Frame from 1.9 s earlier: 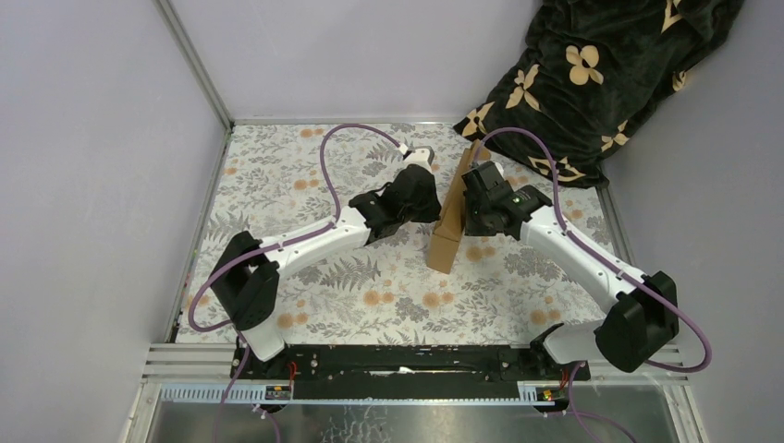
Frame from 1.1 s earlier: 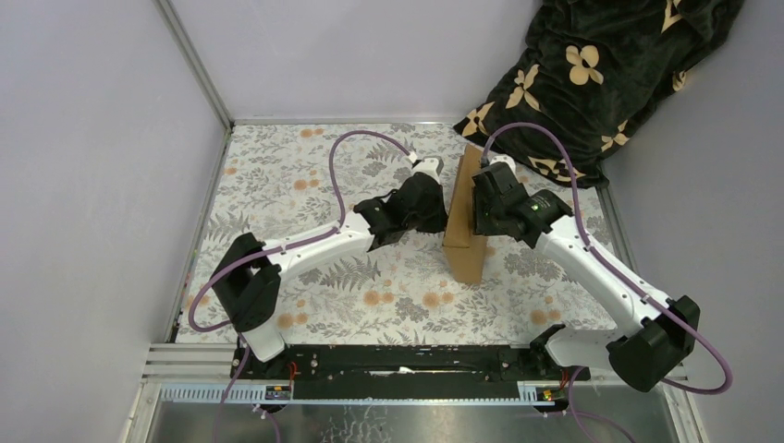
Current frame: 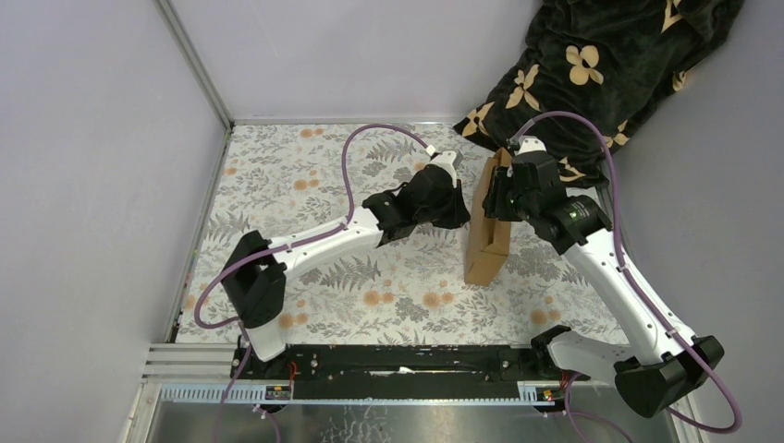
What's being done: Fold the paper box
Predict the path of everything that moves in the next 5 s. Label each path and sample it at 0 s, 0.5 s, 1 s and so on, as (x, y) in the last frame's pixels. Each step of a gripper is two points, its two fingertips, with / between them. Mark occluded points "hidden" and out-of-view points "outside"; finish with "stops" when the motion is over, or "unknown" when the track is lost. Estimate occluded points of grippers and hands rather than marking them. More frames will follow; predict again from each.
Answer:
robot's left gripper: (466, 216)/(468, 216) (467, 216)/(468, 216) (464, 213)/(465, 213) (465, 212)/(466, 212) (465, 213)/(466, 213) (467, 212)/(468, 212) (468, 212)/(469, 212) (467, 214)/(468, 214) (500, 236)/(502, 237) (493, 253)/(494, 253) (492, 252)/(494, 252)
robot's right gripper: (484, 203)/(498, 203) (485, 203)/(493, 203) (485, 190)/(493, 190) (491, 186)/(499, 186) (489, 195)/(496, 196) (487, 196)/(489, 196) (483, 203)/(484, 203) stops

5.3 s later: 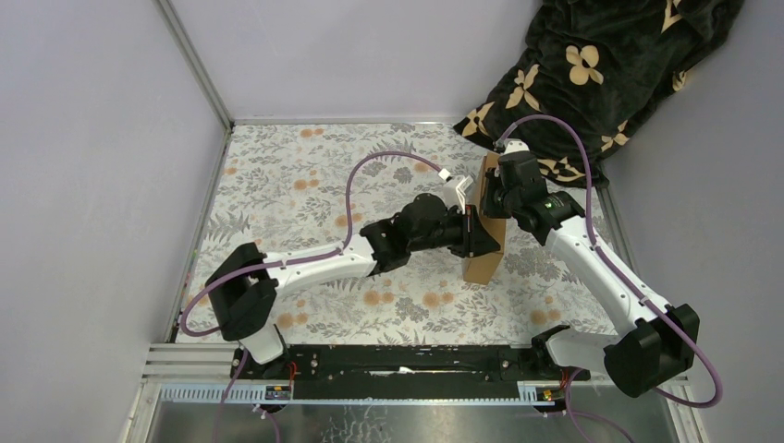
robot's right gripper: (482, 204)/(484, 204) (482, 204)/(484, 204) (483, 207)/(485, 207) (485, 208)/(487, 208) (494, 184)/(501, 184) (509, 159)/(512, 159) (503, 165)/(505, 166) (503, 163)/(506, 164) (509, 140)/(511, 141) (503, 159)/(505, 160) (502, 159)/(505, 160)

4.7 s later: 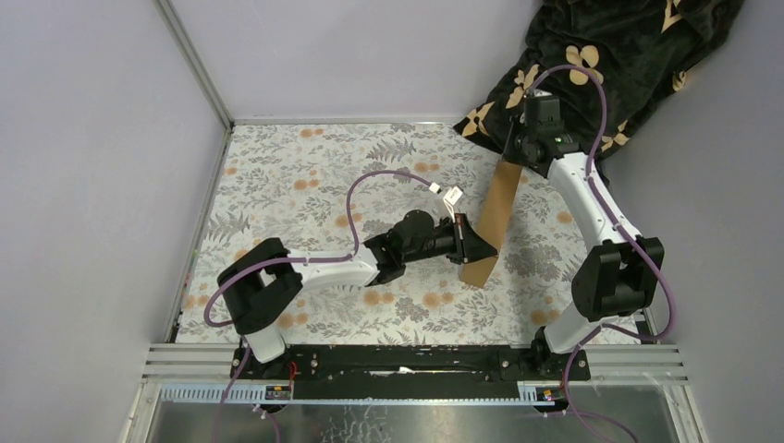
brown cardboard box: (490, 225) (488, 224) (488, 224) (488, 224) (488, 224) (489, 224) (490, 224) (488, 222) (477, 218) (464, 226) (450, 233)
robot's left gripper: (494, 250)/(495, 250) (488, 247)/(490, 247) (478, 246)/(484, 247) (474, 233)/(474, 233) (471, 242)/(471, 242) (474, 242)/(474, 242) (444, 187)/(448, 187) (435, 207)/(440, 207) (426, 226)/(430, 225) (404, 204)/(410, 204) (367, 182)/(374, 180)
robot's right gripper: (505, 154)/(507, 155) (499, 185)/(502, 186) (497, 187)/(499, 188) (497, 187)/(499, 188) (496, 187)/(498, 188) (496, 186)/(500, 187) (514, 163)/(521, 165) (524, 191)/(530, 194) (472, 172)/(476, 174) (433, 185)/(436, 186) (412, 199)/(415, 199)

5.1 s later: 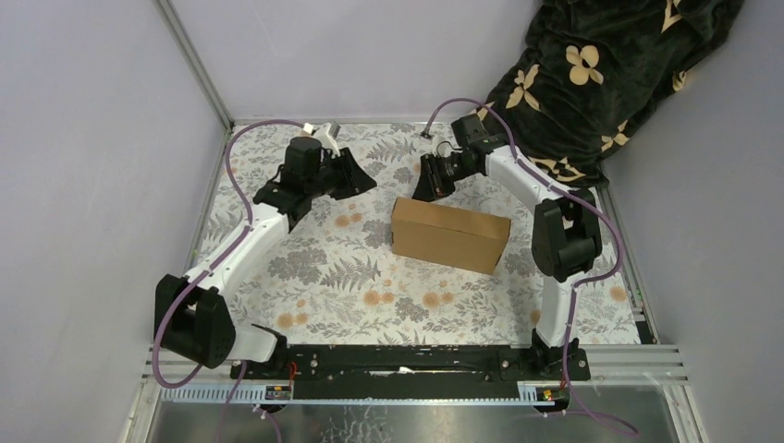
brown cardboard box: (450, 235) (450, 235) (450, 235) (442, 230) (433, 217) (428, 199) (421, 199) (413, 221) (415, 246) (416, 258) (413, 245)
robot's left gripper: (368, 184)/(375, 182) (366, 203)/(375, 200) (373, 215)/(384, 212) (382, 210)/(392, 207) (379, 200)/(389, 196) (376, 170)/(387, 167) (366, 185)/(377, 183) (360, 217)/(372, 216) (361, 260)/(373, 259) (362, 281)/(375, 279) (361, 253)/(375, 249)
robot's right gripper: (412, 203)/(415, 203) (483, 160)/(508, 164) (500, 219)/(526, 232) (481, 215)/(502, 230) (470, 193)/(489, 206) (464, 160)/(480, 171) (458, 174)/(472, 182) (455, 204)/(469, 209) (462, 254)/(473, 259) (466, 278)/(477, 283) (453, 263)/(465, 268)

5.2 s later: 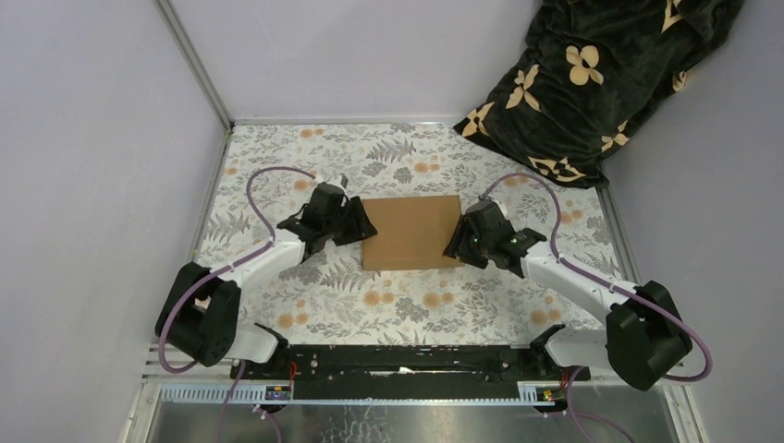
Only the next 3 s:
robot's left gripper: (362, 235)/(377, 231) (332, 149)/(365, 144) (282, 202)/(313, 194) (282, 217)/(312, 211) stops
robot's right gripper: (445, 252)/(461, 257) (451, 174)/(487, 174) (523, 209)/(559, 217) (521, 217)/(555, 225) (515, 217)/(548, 222) stops

